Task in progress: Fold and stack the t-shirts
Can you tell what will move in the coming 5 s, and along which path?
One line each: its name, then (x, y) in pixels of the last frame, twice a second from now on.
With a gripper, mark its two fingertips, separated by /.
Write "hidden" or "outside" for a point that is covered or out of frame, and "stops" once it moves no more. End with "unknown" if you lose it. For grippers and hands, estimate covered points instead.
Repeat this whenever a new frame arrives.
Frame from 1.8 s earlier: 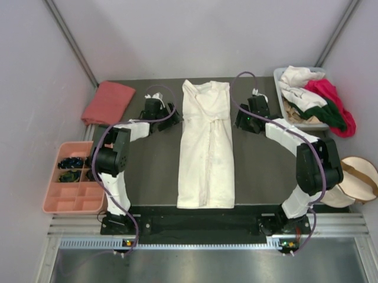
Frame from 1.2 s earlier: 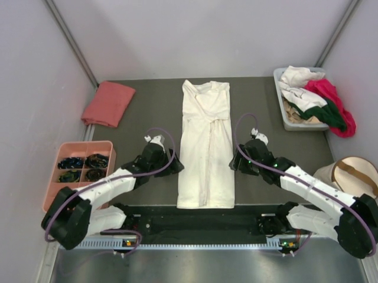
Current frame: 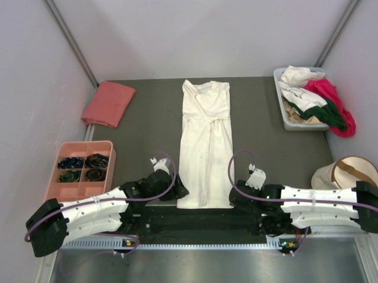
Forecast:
white t-shirt: (206, 147) (206, 147) (206, 147) (206, 147) (206, 147) (207, 142) (207, 133) (207, 126) (207, 124) stops
robot's left gripper: (176, 194)/(188, 192) (176, 200)/(185, 199) (180, 200)/(186, 199) (178, 202)/(181, 202) (179, 202)/(179, 202) (181, 187)/(181, 187) (186, 169)/(186, 169) (185, 139)/(185, 139) (190, 125)/(190, 125) (190, 124)/(190, 124) (188, 121)/(188, 121)
robot's right gripper: (231, 199)/(242, 202) (230, 203)/(241, 206) (230, 200)/(240, 203) (229, 202)/(235, 203) (230, 202)/(230, 202) (230, 191)/(230, 191) (235, 166)/(235, 166) (228, 145)/(228, 145) (225, 126)/(225, 126) (227, 127)/(227, 127) (227, 122)/(227, 122)

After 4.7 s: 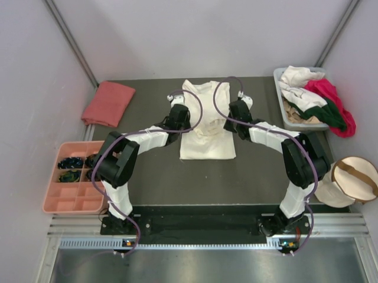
white t-shirt: (207, 122) (207, 121) (207, 121) (207, 121) (207, 121) (207, 121) (207, 121) (206, 125) (203, 140) (203, 156) (202, 153)
robot's left gripper: (188, 124)/(188, 124) (189, 120)/(189, 120) (159, 113)/(176, 107) (161, 137)/(179, 132) (164, 155)/(181, 151) (169, 152)/(186, 147) (180, 150)/(193, 147) (186, 153)/(186, 153) (183, 172)/(184, 172) (179, 195)/(179, 195) (175, 179)/(176, 179)
robot's right gripper: (227, 124)/(227, 124) (227, 123)/(229, 123) (238, 109)/(247, 113) (234, 128)/(243, 130) (235, 151)/(245, 154) (229, 152)/(241, 155) (227, 150)/(236, 153) (230, 155)/(230, 155) (232, 169)/(232, 169) (228, 196)/(228, 196) (228, 185)/(228, 185)

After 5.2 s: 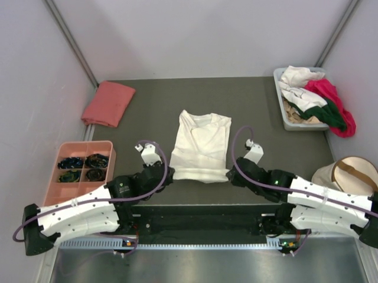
white t-shirt: (201, 149) (203, 140) (202, 137) (202, 135) stops
robot's left gripper: (172, 170)/(173, 170) (174, 142)/(175, 142) (183, 122)/(183, 122) (185, 116)/(185, 116) (183, 116)/(183, 116) (171, 110)/(188, 106) (155, 107)/(173, 101) (156, 134)/(174, 127) (155, 137)/(172, 131) stops
robot's right gripper: (229, 173)/(229, 173) (231, 142)/(231, 142) (230, 131)/(230, 131) (230, 126)/(230, 126) (228, 123)/(228, 123) (230, 112)/(242, 116) (228, 111)/(242, 114) (201, 125)/(214, 126) (183, 123)/(195, 124) (183, 119)/(196, 119) (197, 105)/(211, 105)

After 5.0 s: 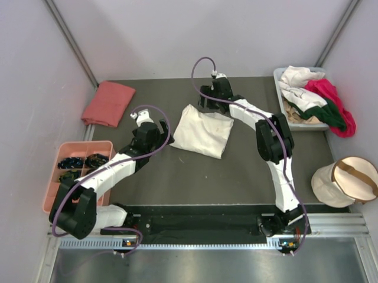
robot's left gripper: (154, 140)/(172, 134) (159, 135)/(177, 131) (186, 130)/(203, 128) (186, 141)/(202, 139) (187, 141)/(202, 139) (186, 141)/(201, 139) (184, 141)/(200, 138) (193, 115)/(209, 113) (195, 118)/(210, 116) (185, 116)/(201, 113) (174, 147)/(190, 143)
robot's right gripper: (198, 104)/(212, 105) (213, 109)/(229, 109) (209, 120)/(224, 120) (206, 126)/(220, 127) (207, 127)/(222, 129) (212, 120)/(226, 122) (226, 115)/(242, 118) (230, 128)/(246, 132) (231, 144)/(248, 147) (220, 122)/(237, 125) (214, 110)/(229, 112)

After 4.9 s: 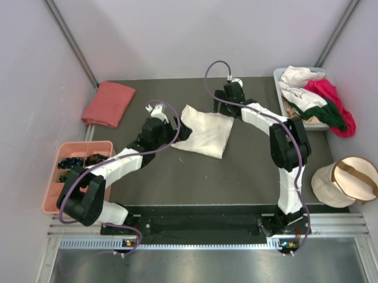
white t-shirt: (202, 132) (202, 132) (202, 133) (201, 138) (199, 142) (197, 142) stops
robot's left gripper: (175, 134)/(191, 130) (180, 153)/(195, 149) (184, 148)/(199, 143) (173, 142)/(189, 136) (170, 125)/(185, 118) (165, 119)/(180, 112) (149, 136)/(164, 128) (152, 145)/(167, 137) stops
robot's right gripper: (214, 109)/(230, 111) (216, 107)/(231, 110) (213, 114)/(227, 119) (217, 128)/(230, 133) (209, 147)/(223, 151) (210, 152)/(226, 155) (216, 142)/(232, 146) (197, 129)/(214, 127) (201, 136)/(218, 134) (206, 136)/(222, 138) (208, 141)/(217, 142)

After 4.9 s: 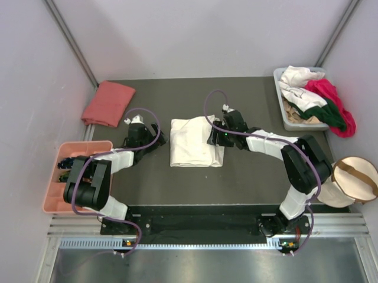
robot's left gripper: (153, 146)/(168, 138) (153, 146)/(168, 138) (153, 146)/(168, 138) (153, 146)/(168, 138) (153, 146)/(168, 138) (154, 146)/(168, 138) (155, 145)/(169, 138) (161, 142)/(174, 135) (170, 137)/(183, 134) (182, 139)/(195, 138) (191, 141)/(195, 141)
robot's right gripper: (208, 142)/(218, 143) (211, 142)/(211, 142) (212, 137)/(212, 137) (219, 139)/(219, 139) (221, 139)/(236, 141) (204, 128)/(217, 129) (203, 138)/(216, 140) (206, 145)/(219, 147) stops

